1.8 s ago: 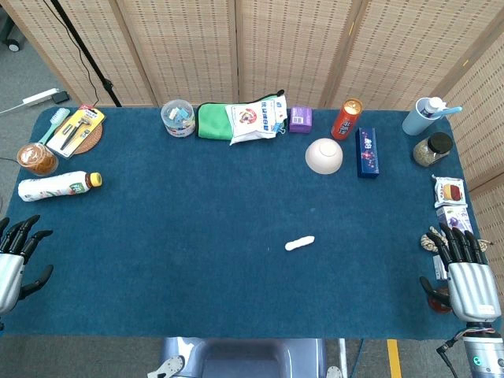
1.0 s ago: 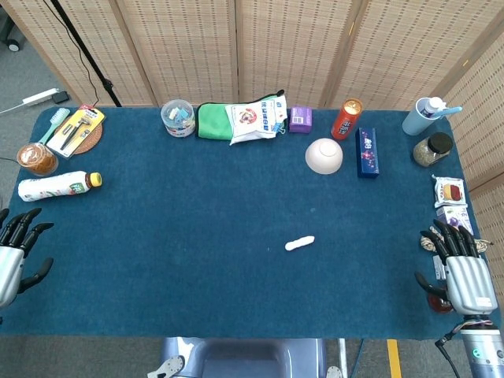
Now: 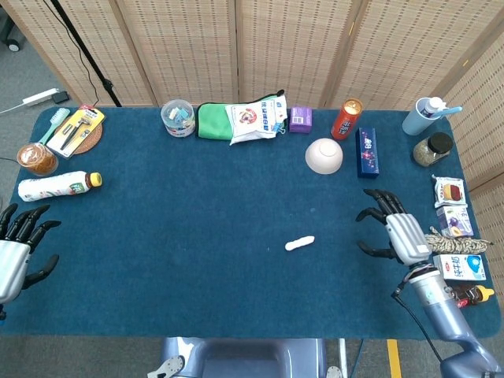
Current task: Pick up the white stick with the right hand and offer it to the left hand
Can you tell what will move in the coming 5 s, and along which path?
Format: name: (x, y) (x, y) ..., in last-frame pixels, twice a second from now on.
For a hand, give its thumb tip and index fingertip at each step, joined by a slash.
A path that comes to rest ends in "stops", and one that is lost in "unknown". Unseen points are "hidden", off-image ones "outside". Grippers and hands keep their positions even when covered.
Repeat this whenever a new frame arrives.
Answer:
white clay stick: (300, 243) (300, 243) (300, 243) (300, 243) (300, 243) (301, 244) (301, 245) (303, 244) (304, 239) (300, 236) (285, 239)
left robot hand: (58, 255)/(61, 223) (56, 253)/(59, 221) (53, 252)/(56, 220) (52, 253)/(54, 220) (50, 253)/(53, 220) (49, 253)/(52, 220) (49, 252)/(51, 220) (54, 251)/(56, 219) (81, 249)/(88, 221) (133, 247)/(146, 228) (177, 248)/(191, 233)
right robot hand: (359, 242)/(357, 220) (332, 238)/(330, 222) (314, 237)/(311, 224) (305, 241)/(302, 229) (303, 246)/(299, 233) (305, 245)/(302, 234) (306, 244)/(304, 235) (307, 244)/(306, 236) (309, 241)/(309, 233) (305, 240)/(307, 230) (291, 243)/(292, 233)

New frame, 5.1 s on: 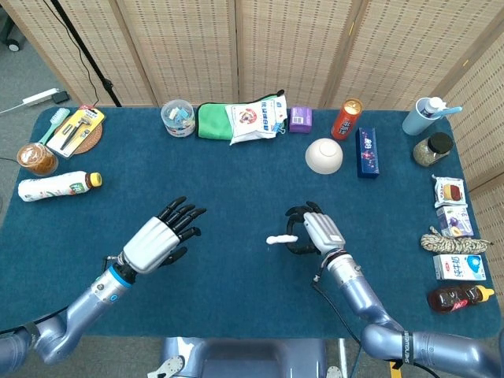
white clay stick: (282, 239) (268, 239) (261, 241) (257, 244) (257, 245) (259, 245) (261, 245) stops
left robot hand: (186, 248)/(199, 234) (213, 248)/(225, 236) (232, 250)/(245, 239) (240, 250)/(253, 240) (245, 250)/(254, 242) (248, 249)/(255, 242) (250, 249)/(258, 240) (250, 248)/(262, 235) (251, 247)/(263, 235) (253, 248)/(260, 239) (253, 248)/(257, 241)
right robot hand: (287, 244)/(289, 234) (272, 243)/(275, 234) (265, 246)/(268, 236) (261, 249)/(264, 239) (261, 250)/(263, 239) (263, 250)/(265, 240) (264, 249)/(267, 240) (266, 249)/(269, 239) stops

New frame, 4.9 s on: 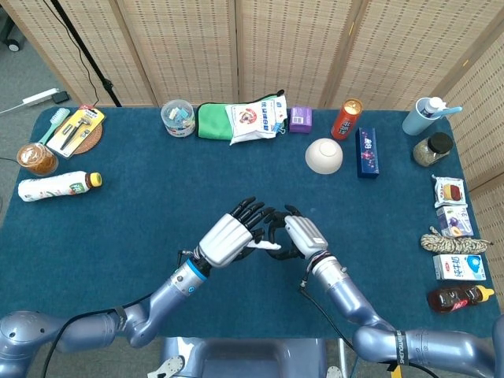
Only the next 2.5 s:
white clay stick: (265, 245) (263, 243) (263, 240) (284, 234) (302, 229) (309, 228)
left robot hand: (254, 248)/(257, 242) (251, 246)/(255, 240) (248, 243)/(251, 237) (221, 233)/(224, 228) (195, 223)/(197, 219) (175, 217)/(177, 213)
right robot hand: (268, 250)/(272, 241) (269, 249)/(272, 240) (272, 246)/(276, 237) (293, 241)/(298, 234) (312, 238)/(318, 231) (320, 237)/(326, 231)

